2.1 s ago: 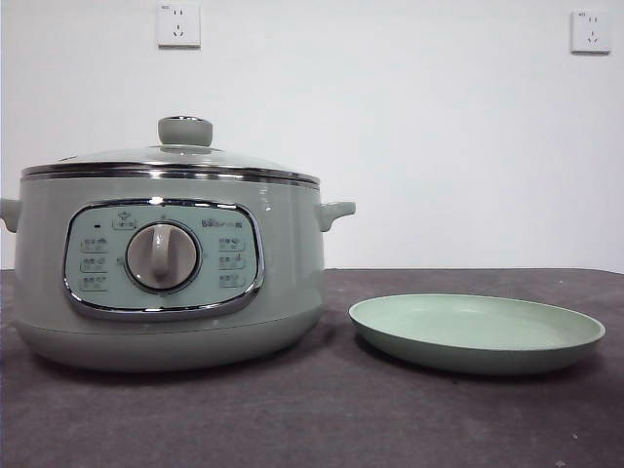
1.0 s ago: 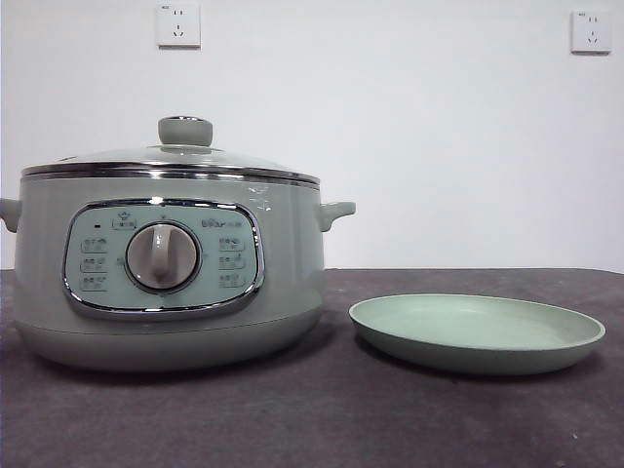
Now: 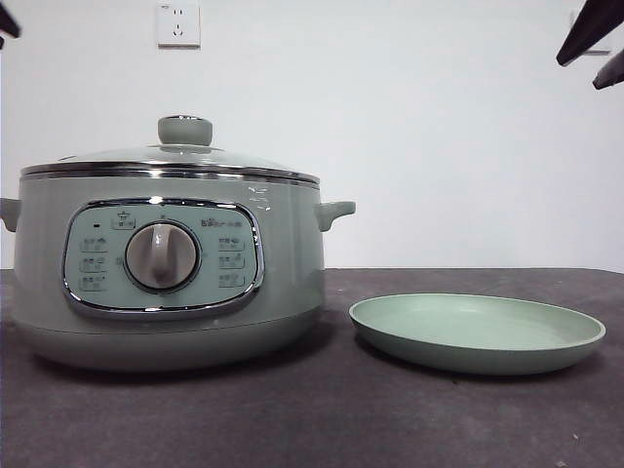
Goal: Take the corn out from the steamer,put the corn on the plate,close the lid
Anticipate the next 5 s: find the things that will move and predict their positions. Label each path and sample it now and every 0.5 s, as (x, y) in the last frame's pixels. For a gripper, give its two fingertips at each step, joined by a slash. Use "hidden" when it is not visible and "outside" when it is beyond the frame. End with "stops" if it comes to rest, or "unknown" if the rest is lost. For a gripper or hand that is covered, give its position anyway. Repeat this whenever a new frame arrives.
glass steamer lid with knob: (171, 158) (171, 158) (171, 158) (171, 158) (159, 138) (83, 13) (29, 0) hidden (19, 0) (20, 1) (36, 15)
left gripper: (2, 46)/(19, 34) (74, 72)/(121, 27) (141, 87)/(188, 60) (171, 142)/(217, 127) (175, 142)/(213, 134) outside outside outside outside outside outside
right gripper: (561, 63)/(596, 86) (559, 61)/(599, 88) (560, 61)/(598, 87) (560, 61)/(598, 87) (533, 57)/(570, 84) (370, 27)/(400, 64) (215, 72)/(263, 110) (144, 177)/(202, 187) (149, 241)/(202, 247) (168, 241)/(196, 238) (247, 113)/(279, 102)

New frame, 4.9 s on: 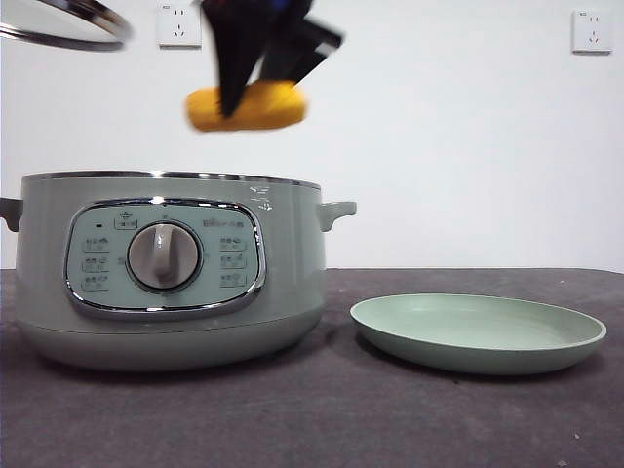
glass steamer lid with knob: (29, 14) (86, 28) (102, 36) (104, 32) (105, 32) (105, 33) (125, 82) (158, 146) (171, 156) stops
yellow corn cob: (246, 106) (413, 83) (516, 172) (500, 272) (458, 314) (463, 319) stops
left gripper: outside outside outside outside outside outside (111, 52)/(155, 48) (159, 128)/(200, 121) (174, 141)/(212, 132) (157, 125)/(203, 114) (123, 83)/(187, 67)
right gripper: (227, 116)/(259, 105) (390, 94)/(418, 80) (492, 187)/(518, 170) (475, 288)/(505, 271) (433, 324)/(469, 309) (430, 314)/(488, 305) (442, 172)/(504, 173) (506, 85)/(571, 93) (530, 91)/(598, 97) (525, 85)/(589, 93) (511, 71)/(569, 84)

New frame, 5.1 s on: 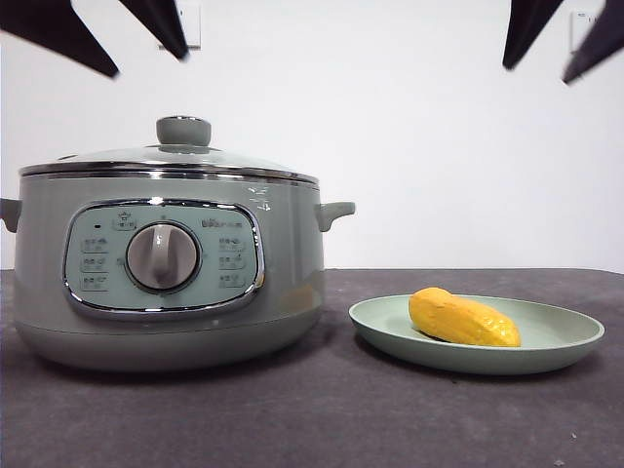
right gripper: (508, 68)/(565, 82) (559, 6)/(564, 12) (597, 49)/(602, 56) (595, 64)/(600, 70) (596, 65)/(601, 71) (596, 65)/(601, 71) (597, 65)/(602, 71) (597, 65)/(602, 71) (597, 65)/(602, 71) outside outside

